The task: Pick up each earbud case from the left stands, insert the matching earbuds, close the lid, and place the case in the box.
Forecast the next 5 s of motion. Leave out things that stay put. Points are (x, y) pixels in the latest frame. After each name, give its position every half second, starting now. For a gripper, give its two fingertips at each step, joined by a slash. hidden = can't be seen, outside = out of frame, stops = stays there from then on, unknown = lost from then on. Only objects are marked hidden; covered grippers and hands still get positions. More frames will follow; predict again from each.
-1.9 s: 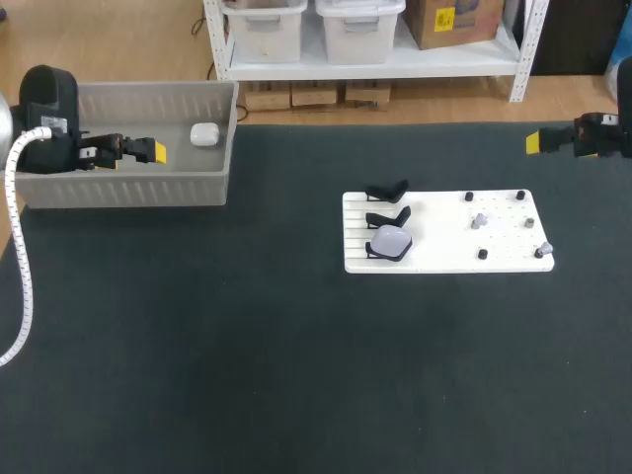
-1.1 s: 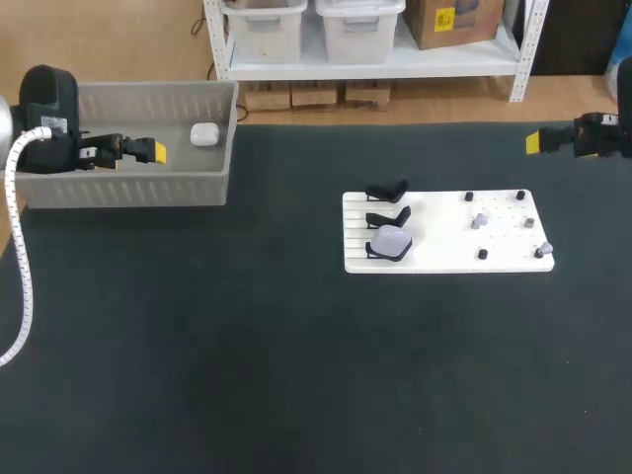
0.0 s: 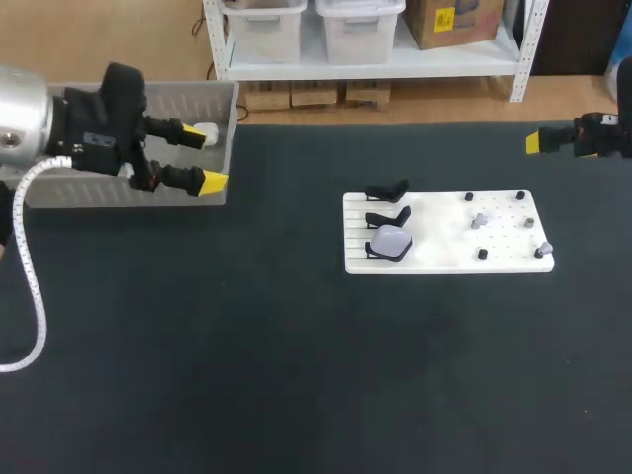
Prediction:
robot's left gripper: (203, 143)/(222, 180) (214, 142)/(217, 181) (252, 169)/(252, 215) (289, 202)/(289, 246) (327, 220)/(326, 255) (352, 229)/(352, 253) (367, 228)/(367, 258) (376, 229)/(376, 256) (380, 230)/(379, 253) (384, 233)/(383, 251) (387, 235)/(386, 251)

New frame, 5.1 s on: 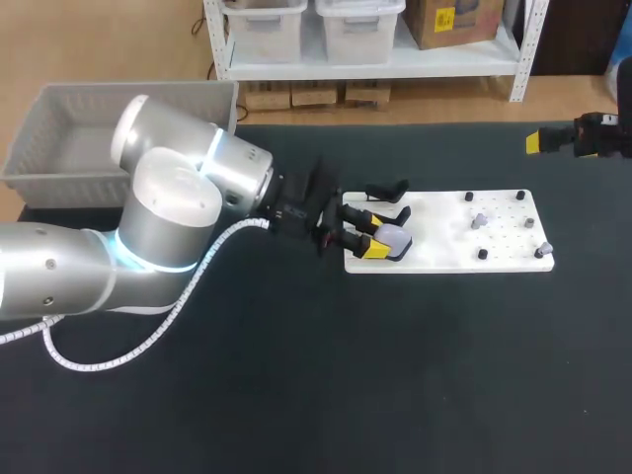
purple earbud case: (392, 240) (388, 219) (384, 198) (386, 193) stops
robot's left gripper: (387, 236)/(387, 251) (389, 224)/(388, 235) (383, 193)/(382, 206) stops
robot's right gripper: (530, 147)/(575, 151) (530, 147)/(575, 151) (530, 147)/(575, 151) (530, 147)/(575, 150) (495, 161)/(539, 154) (423, 201)/(468, 189) (390, 215)/(439, 205) (391, 209)/(442, 201) (392, 208)/(442, 202) (392, 205)/(441, 199) (396, 187)/(445, 182)

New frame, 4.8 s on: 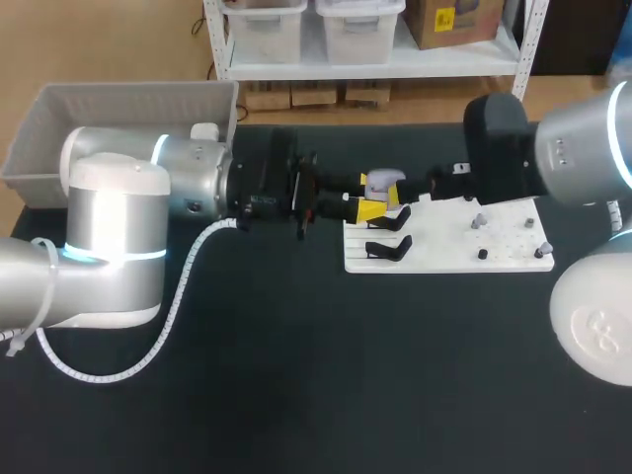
robot's right gripper: (394, 199)/(443, 195) (419, 178)/(469, 167) (494, 216)/(553, 199) (510, 241)/(570, 215) (511, 247)/(569, 225) (513, 248)/(570, 227) (517, 253)/(575, 230) (531, 255)/(570, 238) (535, 256)/(562, 245) (540, 255)/(561, 246) (544, 253)/(555, 248)

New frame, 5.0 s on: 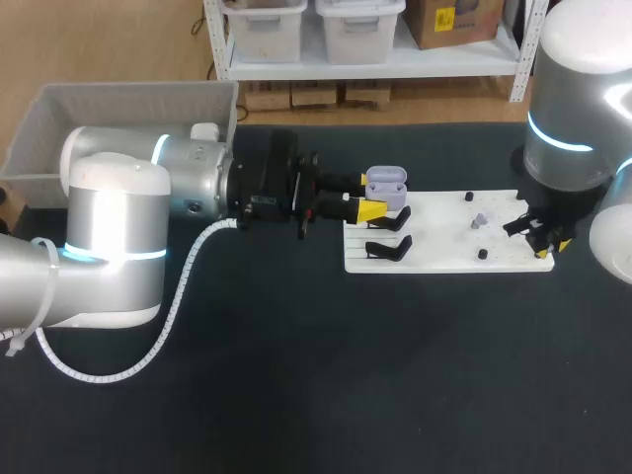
purple earbud case: (386, 189) (386, 189) (386, 189) (388, 191) (398, 198) (409, 205) stops
purple earbud: (548, 248) (559, 240) (554, 232) (532, 225) (526, 216) (518, 210) (500, 205) (476, 198) (470, 195) (453, 192) (432, 192)
robot's left gripper: (386, 193)/(386, 206) (386, 193)/(386, 206) (386, 193)/(386, 206) (386, 193)/(386, 206) (399, 204)/(397, 218) (410, 210)/(409, 224) stops
robot's right gripper: (544, 253)/(555, 248) (550, 244)/(560, 240) (547, 237)/(560, 235) (532, 234)/(545, 231) (524, 215)/(538, 216) (514, 213)/(528, 216) (511, 211)/(525, 214) (474, 198)/(486, 204) (468, 195)/(478, 202) (458, 199)/(466, 206) (434, 196)/(443, 202)

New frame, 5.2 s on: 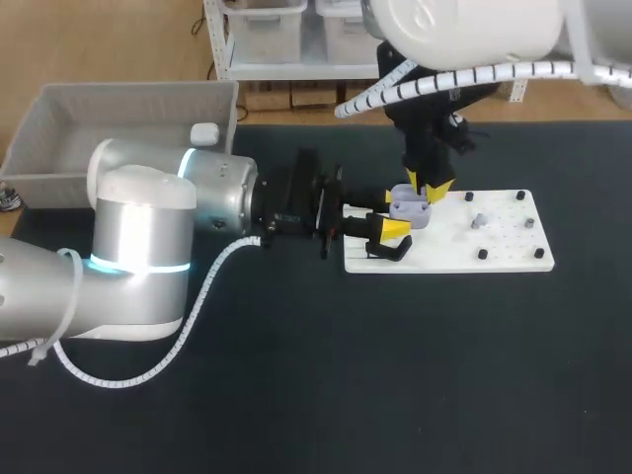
purple earbud: (424, 193) (421, 194) (418, 195) (415, 197) (417, 201) (419, 205) stops
robot's right gripper: (427, 196)/(435, 202) (417, 199)/(425, 205) (415, 201)/(423, 207) (416, 198)/(424, 204) (419, 202)/(426, 207) (409, 199)/(426, 212) (441, 186)/(503, 220) (487, 184)/(551, 222) (489, 185)/(553, 225) (483, 175)/(551, 205) (478, 174)/(546, 190)

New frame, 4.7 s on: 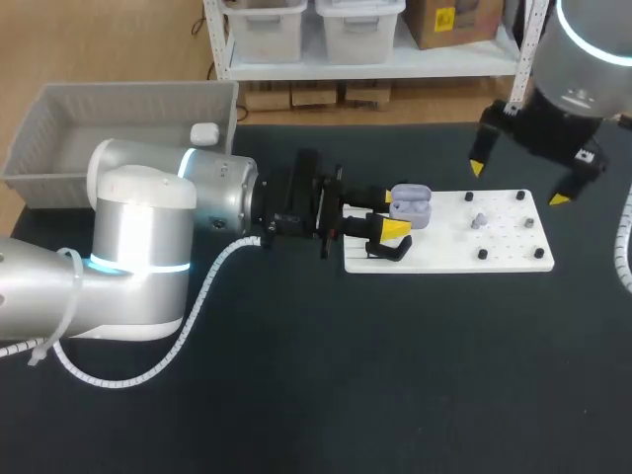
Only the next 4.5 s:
purple earbud: (480, 220) (480, 220) (480, 220) (480, 220) (480, 220) (480, 220) (480, 220) (480, 220) (488, 204) (499, 170)
robot's right gripper: (484, 174)/(550, 201) (474, 185)/(540, 200) (465, 202)/(521, 214) (477, 210)/(513, 218) (471, 214)/(498, 219) (471, 219)/(495, 224) (473, 219)/(492, 223) (475, 222)/(490, 225) (478, 212)/(489, 214) (503, 172)/(515, 174)

